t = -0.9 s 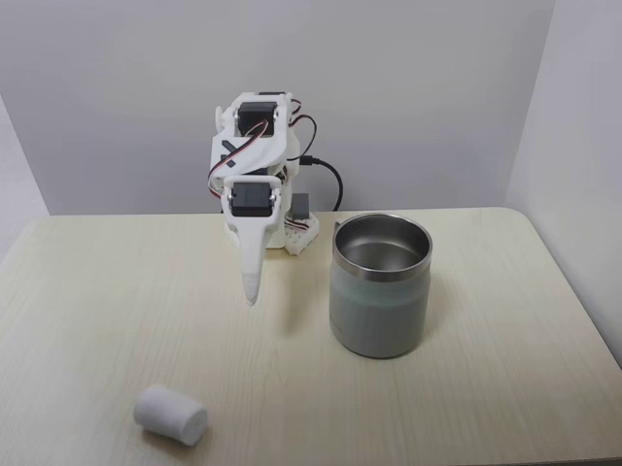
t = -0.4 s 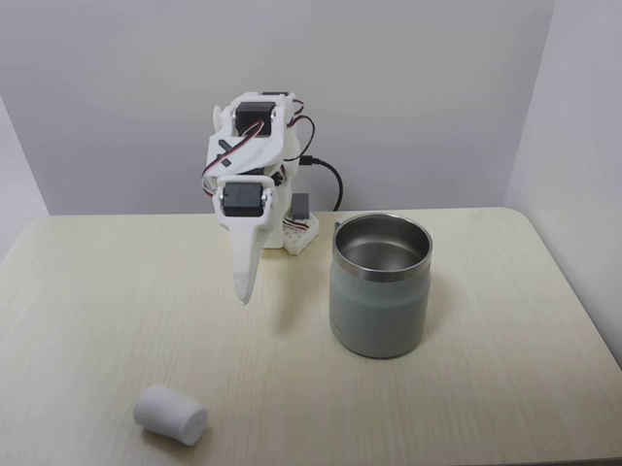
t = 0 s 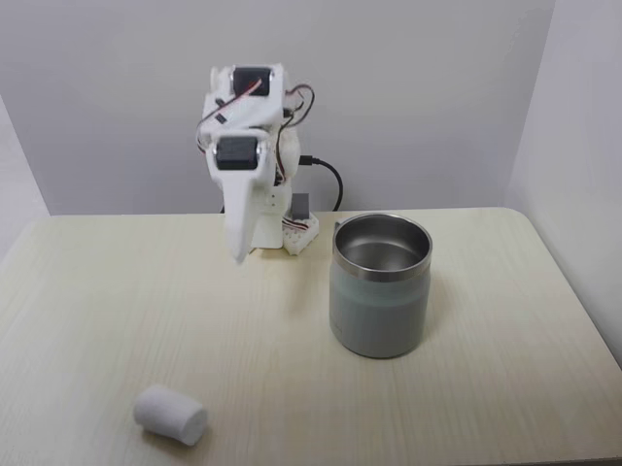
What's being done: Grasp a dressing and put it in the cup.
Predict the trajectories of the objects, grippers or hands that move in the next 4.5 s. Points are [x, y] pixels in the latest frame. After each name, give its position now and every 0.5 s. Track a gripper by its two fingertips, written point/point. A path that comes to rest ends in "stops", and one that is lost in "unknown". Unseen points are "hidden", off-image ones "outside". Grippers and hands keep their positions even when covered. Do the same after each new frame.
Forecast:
white gauze roll: [170, 415] [170, 415] [170, 415] [176, 408] [211, 365] [288, 266] [365, 168] hidden hidden hidden
white robot gripper: [238, 264]/[240, 259] [182, 257]/[210, 253] [147, 391]/[191, 346] [162, 412]/[190, 377] [205, 385]/[218, 360] [291, 286]/[288, 270] [376, 186]/[358, 179] [404, 182]/[372, 179] [417, 202]/[371, 200] [431, 222]/[370, 222]

